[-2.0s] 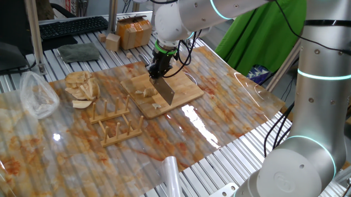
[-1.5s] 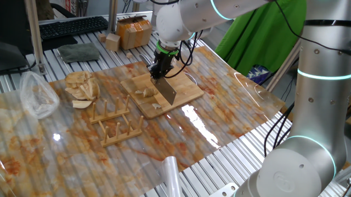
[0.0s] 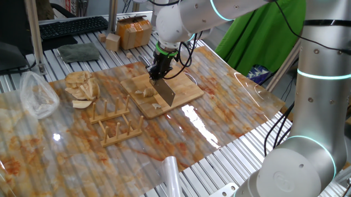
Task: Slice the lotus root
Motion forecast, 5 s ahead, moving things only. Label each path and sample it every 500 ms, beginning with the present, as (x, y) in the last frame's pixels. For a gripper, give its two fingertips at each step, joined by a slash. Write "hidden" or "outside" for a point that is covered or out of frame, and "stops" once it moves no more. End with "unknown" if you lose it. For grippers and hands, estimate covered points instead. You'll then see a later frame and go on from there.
steel cleaver: (162, 89) (162, 90) (161, 91) (162, 90) (163, 90) (162, 90) (160, 91) (159, 88) (158, 85) (158, 83) (158, 81)
gripper: (153, 83)/(154, 83) (152, 85)/(152, 85) (152, 85)/(152, 85) (153, 84)/(153, 84) (154, 84)/(154, 84) (153, 83)/(153, 83) (151, 84)/(151, 84) (150, 84)/(150, 84) (150, 81)/(150, 81) (150, 76)/(150, 76) (151, 75)/(151, 74)

